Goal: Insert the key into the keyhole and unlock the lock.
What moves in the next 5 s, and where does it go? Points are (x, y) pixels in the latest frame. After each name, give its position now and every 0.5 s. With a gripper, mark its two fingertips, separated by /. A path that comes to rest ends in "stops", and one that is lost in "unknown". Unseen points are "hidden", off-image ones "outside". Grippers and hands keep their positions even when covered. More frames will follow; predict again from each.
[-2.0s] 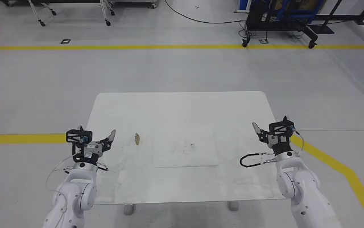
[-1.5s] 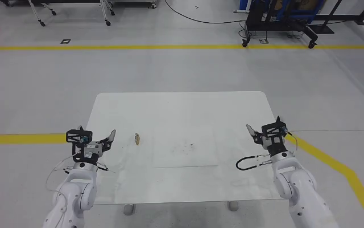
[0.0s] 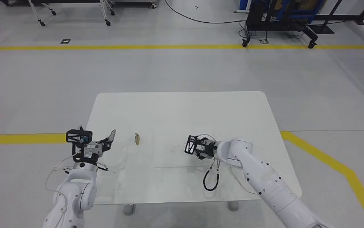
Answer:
small silver key: (192, 145) (193, 142) (194, 138) (190, 137) (180, 141) (170, 144) (162, 146) (159, 146) (159, 146) (159, 147) (164, 142)
robot's left gripper: (79, 127)/(116, 131) (79, 127)/(116, 131) (79, 127)/(116, 131) (79, 127)/(116, 131) (102, 128)/(130, 133) (145, 142)/(147, 147) (156, 146)/(158, 149) (159, 147)/(159, 147) (156, 144)/(156, 144) (156, 146)/(156, 146) (146, 139)/(150, 142)
robot's right gripper: (190, 153)/(194, 141) (190, 147)/(191, 143) (190, 141)/(190, 141) (197, 133)/(197, 133) (197, 133)/(197, 133) (174, 134)/(174, 134) (163, 144)/(163, 143) (159, 146)/(159, 146) (161, 146)/(160, 144) (159, 147)/(159, 147) (163, 145)/(163, 145)

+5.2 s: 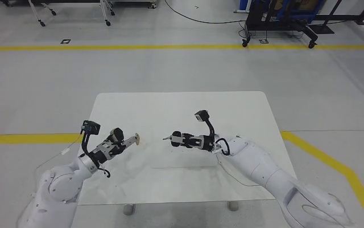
brass padlock: (137, 139) (137, 139) (137, 138) (140, 139) (139, 139) (143, 141) (148, 141) (149, 138) (148, 135) (143, 136) (142, 137)
small silver key: (167, 139) (167, 139) (167, 139) (167, 139) (167, 139) (167, 138) (161, 143) (148, 158) (144, 154) (148, 145) (153, 134)
robot's left gripper: (121, 131)/(136, 138) (121, 134)/(145, 141) (138, 134)/(139, 134) (137, 134)/(138, 134) (136, 133)/(137, 134) (147, 136)/(148, 137) (145, 135)/(145, 136) (145, 130)/(145, 130) stops
robot's right gripper: (170, 138)/(170, 138) (170, 138)/(170, 138) (170, 138)/(170, 138) (170, 138)/(170, 138) (170, 138)/(170, 138) (170, 138)/(170, 138) (170, 128)/(170, 128) (150, 157)/(150, 157) (147, 153)/(147, 153) (148, 147)/(148, 147) (158, 133)/(158, 132)

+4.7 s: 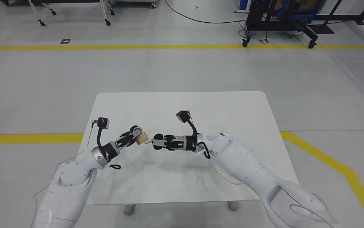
brass padlock: (140, 137) (143, 138) (146, 137) (153, 125) (158, 118) (160, 118) (158, 117) (156, 116) stops
small silver key: (149, 142) (156, 129) (160, 123) (167, 123) (171, 123) (169, 123) (169, 121) (169, 119) (169, 117) stops
robot's left gripper: (143, 129)/(143, 129) (146, 131)/(146, 131) (148, 130)/(148, 130) (161, 111)/(161, 111) (157, 109)/(156, 109) (161, 111)/(161, 111) (159, 109)/(159, 109) (155, 107)/(155, 107) (156, 108)/(156, 108) (155, 107)/(155, 107) (153, 106)/(152, 106)
robot's right gripper: (152, 142)/(152, 142) (159, 129)/(159, 129) (163, 123)/(163, 123) (175, 125)/(175, 125) (174, 124)/(174, 124) (170, 122)/(170, 122) (173, 121)/(173, 121) (171, 118)/(171, 118) stops

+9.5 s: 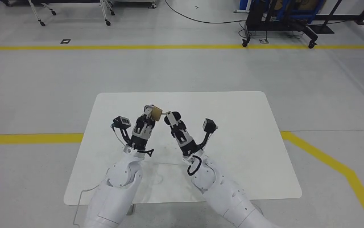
brass padlock: (155, 113) (158, 115) (160, 118) (162, 120) (161, 119) (159, 117) stops
small silver key: (166, 113) (167, 115) (168, 117) (169, 118) stops
robot's left gripper: (153, 104)/(153, 104) (157, 108)/(157, 108) (163, 114)/(163, 114) (164, 114)/(164, 114) (163, 113)/(163, 113) (162, 112)/(162, 112) (157, 107)/(157, 107) stops
robot's right gripper: (169, 112)/(169, 112) (166, 114)/(166, 114) (168, 119)/(168, 119) (169, 118)/(169, 118) (168, 120)/(168, 120) (169, 126)/(169, 125) (178, 119)/(178, 119) (171, 121)/(171, 121) (170, 121)/(170, 121) stops

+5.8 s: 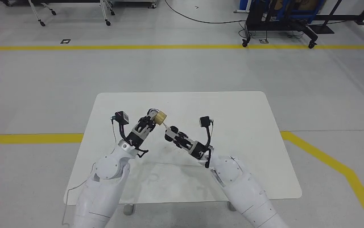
robot's left gripper: (158, 109)/(158, 109) (159, 109)/(158, 109) (159, 110)/(159, 110) (163, 114)/(163, 114) (164, 115)/(164, 115) (159, 111)/(159, 111) (159, 110)/(159, 110) (160, 111)/(160, 111) (160, 112)/(160, 111) (164, 115)/(164, 114) (163, 114)/(163, 114)
robot's right gripper: (166, 130)/(166, 130) (166, 129)/(166, 129) (166, 130)/(167, 130) (166, 130)/(166, 130) (167, 128)/(167, 128) (171, 128)/(174, 128) (171, 126)/(167, 133) (167, 128)/(167, 128) (169, 127)/(169, 127) stops

